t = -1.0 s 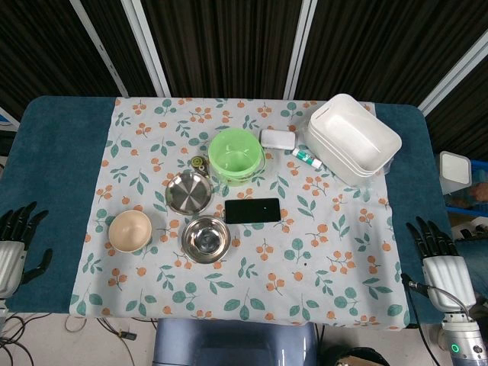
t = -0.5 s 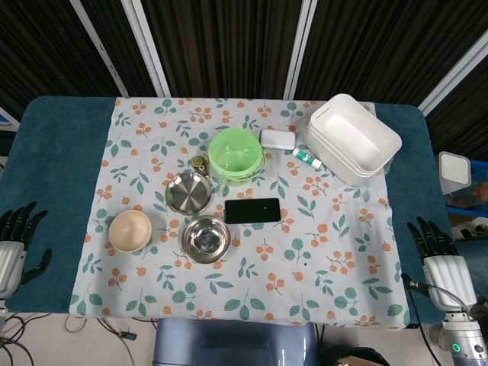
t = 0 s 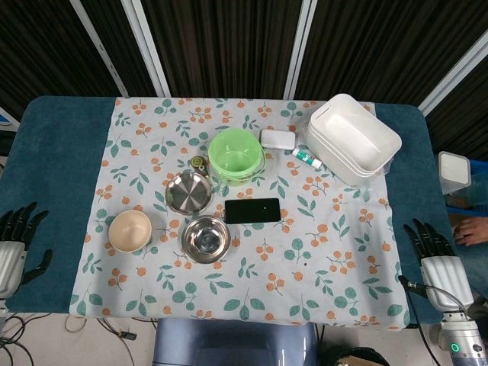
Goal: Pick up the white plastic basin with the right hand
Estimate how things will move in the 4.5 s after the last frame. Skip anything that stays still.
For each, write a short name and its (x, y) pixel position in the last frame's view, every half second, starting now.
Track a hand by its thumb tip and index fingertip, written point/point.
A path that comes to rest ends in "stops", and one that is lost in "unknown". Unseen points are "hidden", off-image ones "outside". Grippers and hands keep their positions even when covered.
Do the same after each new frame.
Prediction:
right robot hand: (400, 276)/(404, 225) (388, 281)/(390, 229) (369, 246)/(367, 194) (344, 201)/(345, 154) (336, 185)/(338, 135) (345, 178)/(348, 137) (342, 175)/(342, 148) (345, 169)/(351, 149) (342, 167)/(347, 149) (352, 169)/(355, 150)
human hand: (456, 227)/(454, 237) (456, 251)/(459, 267) stops

